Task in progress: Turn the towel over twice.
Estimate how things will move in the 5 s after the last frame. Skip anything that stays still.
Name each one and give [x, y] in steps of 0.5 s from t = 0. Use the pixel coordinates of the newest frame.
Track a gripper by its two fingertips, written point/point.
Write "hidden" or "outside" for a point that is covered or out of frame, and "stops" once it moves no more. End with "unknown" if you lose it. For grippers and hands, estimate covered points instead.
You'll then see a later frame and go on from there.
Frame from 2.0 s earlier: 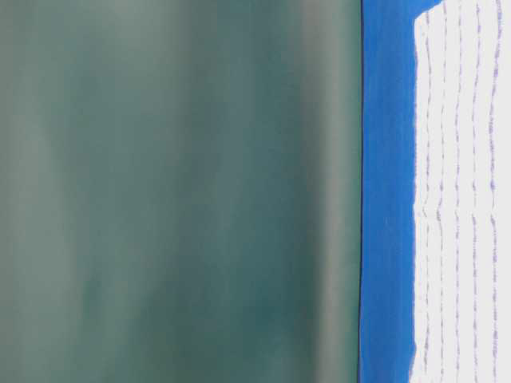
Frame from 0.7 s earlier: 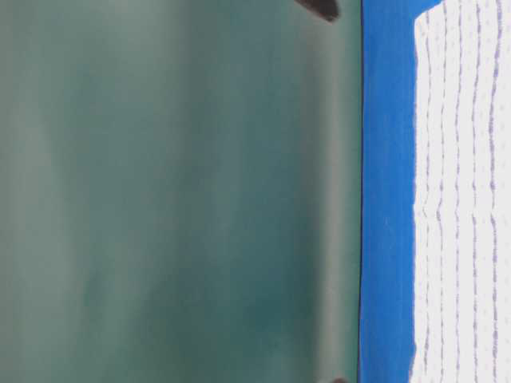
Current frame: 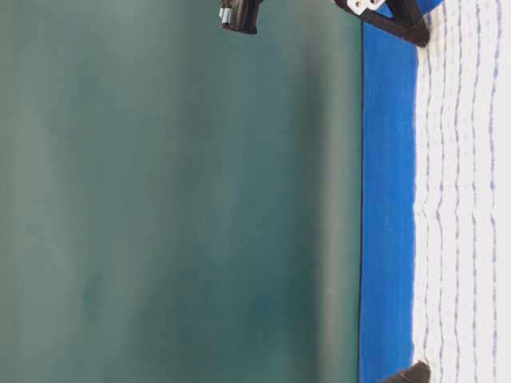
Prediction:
white towel with blue stripes: [475, 199] [473, 199] [446, 198] [377, 195] [304, 192] [274, 189] [326, 189] [410, 191] [457, 192] [467, 193] [468, 193]
left gripper: [423, 365]/[427, 372] [414, 365]/[417, 370] [371, 349]/[374, 353] [270, 330]/[274, 335] [188, 328]/[191, 332] [169, 349]/[174, 353] [207, 373]/[212, 377] outside outside outside outside
right gripper: [423, 45]/[427, 39] [419, 43]/[422, 38] [368, 38]/[371, 34] [272, 50]/[275, 46] [183, 44]/[187, 40] [166, 22]/[170, 17] [200, 6]/[204, 2] outside outside outside outside

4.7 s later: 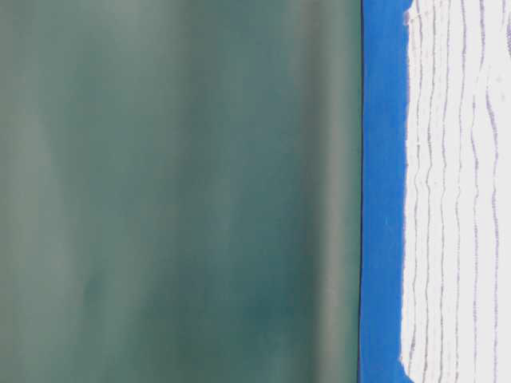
white towel with blue stripes: [468, 193] [468, 193] [468, 193] [468, 193] [468, 193] [468, 193] [468, 193] [441, 194] [389, 193] [305, 192] [276, 193]
left gripper: outside outside outside outside [342, 381]/[369, 378] [370, 363]/[387, 363] [399, 344]/[405, 349] [356, 345]/[360, 350] [281, 340]/[285, 345] [187, 337]/[191, 341] [173, 351]/[178, 356]
right gripper: outside outside outside outside [369, 12]/[375, 6] [388, 20]/[393, 14] [407, 27]/[411, 21] [361, 38]/[365, 32] [283, 50]/[286, 46] [194, 49]/[198, 45] [169, 34]/[173, 29]

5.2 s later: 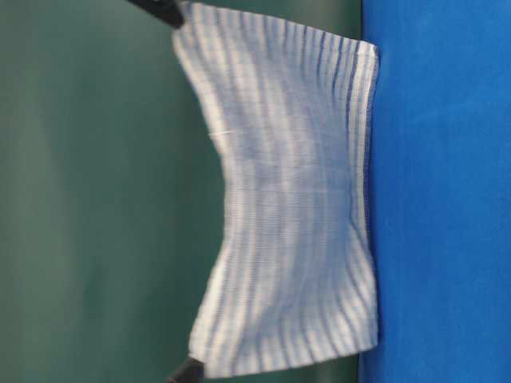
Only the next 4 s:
white towel with blue stripes: [286, 193] [360, 191] [412, 191] [448, 193] [460, 193] stops

